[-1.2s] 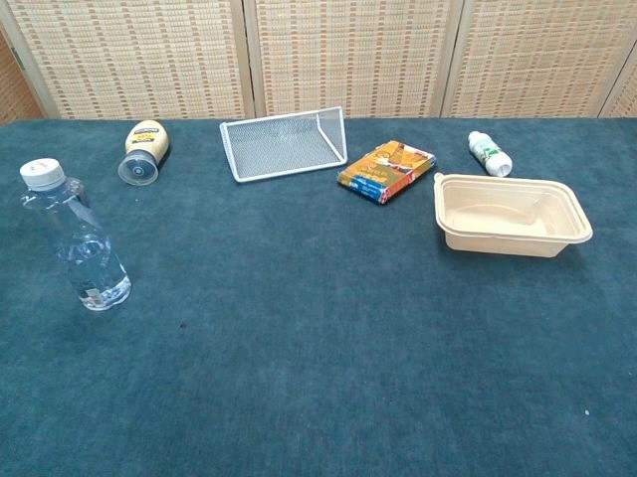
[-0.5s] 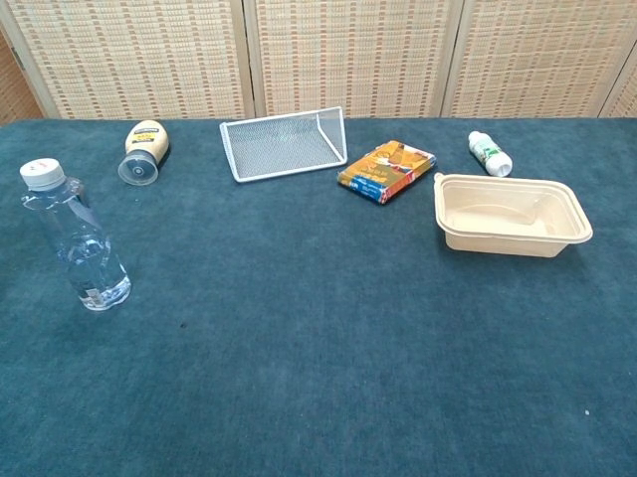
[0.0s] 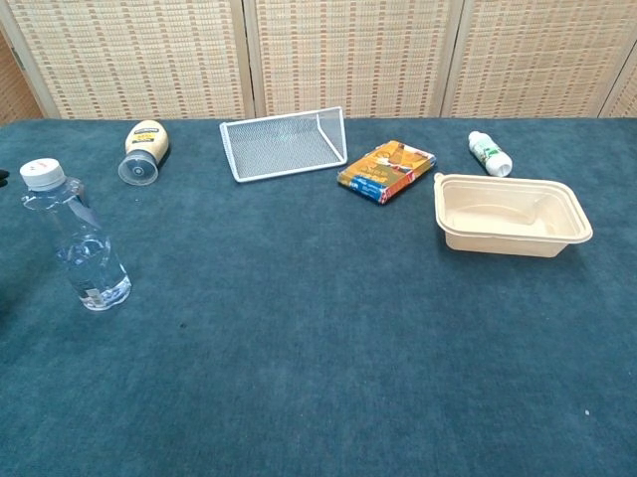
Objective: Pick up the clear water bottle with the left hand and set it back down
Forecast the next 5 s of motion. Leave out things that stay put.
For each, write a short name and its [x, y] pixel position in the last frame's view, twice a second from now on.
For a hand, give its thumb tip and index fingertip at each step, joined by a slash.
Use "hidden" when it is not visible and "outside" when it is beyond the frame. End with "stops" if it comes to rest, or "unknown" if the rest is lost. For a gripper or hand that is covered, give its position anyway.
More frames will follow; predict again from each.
clear water bottle: [77, 237] [79, 237] [87, 234] [74, 220] [59, 168] [54, 131] [52, 120] [36, 151] [58, 122] [49, 47] [56, 95]
left robot hand: [0, 253]/[9, 174] [65, 265]/[64, 195] [92, 247]/[89, 193] [85, 217]/[76, 176] [78, 173]/[60, 115] [66, 132]/[54, 75] [45, 98]/[60, 66] [55, 159]/[54, 99] [58, 110]/[72, 80] [35, 14]/[45, 0] [59, 79]/[55, 55]

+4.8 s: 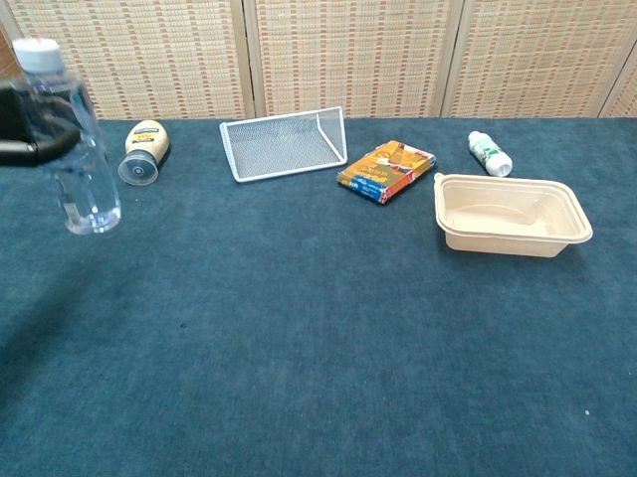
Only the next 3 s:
clear water bottle: [68, 138] [39, 31] [81, 162] [94, 206] [95, 208] [89, 209] [79, 210]
left robot hand: [78, 132]/[68, 92] [30, 0]/[36, 0] [94, 160]/[80, 115] [108, 206]/[96, 154] [107, 209]/[96, 142] [102, 194]/[99, 118] outside

